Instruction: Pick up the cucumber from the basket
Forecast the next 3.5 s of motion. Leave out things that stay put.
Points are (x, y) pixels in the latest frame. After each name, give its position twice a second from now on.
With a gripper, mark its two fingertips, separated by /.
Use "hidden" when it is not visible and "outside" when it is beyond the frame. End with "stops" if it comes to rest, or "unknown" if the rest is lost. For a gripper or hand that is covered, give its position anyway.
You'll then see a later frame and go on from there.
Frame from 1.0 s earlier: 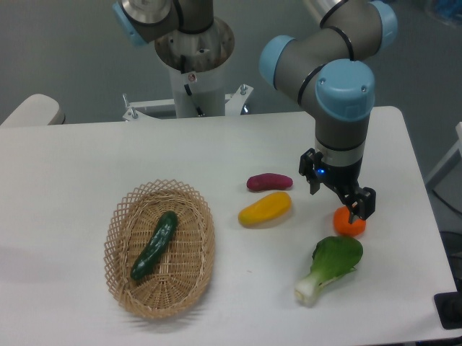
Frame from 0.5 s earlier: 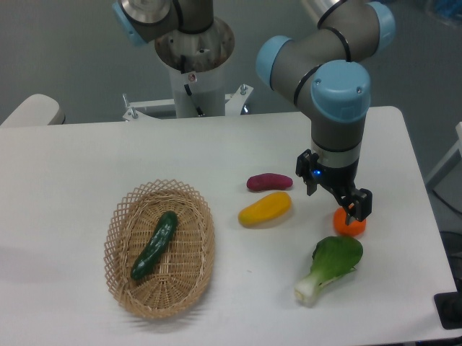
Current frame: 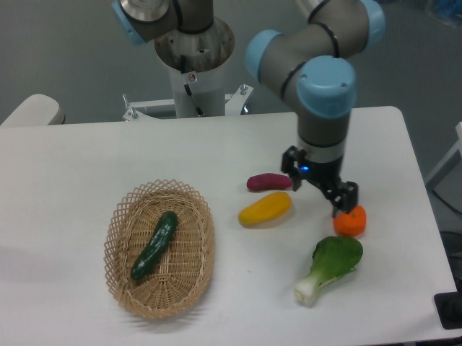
dark green cucumber: (154, 246) (154, 246) (154, 246) (154, 246) (155, 246) (170, 246) (228, 235) (287, 223)
gripper: (338, 213)/(301, 189) (263, 214)/(223, 199) (196, 230)/(158, 219) (175, 247)/(140, 233) (168, 248)/(148, 239) (163, 252)/(156, 248) (206, 242)/(198, 238) (294, 226)/(285, 220)

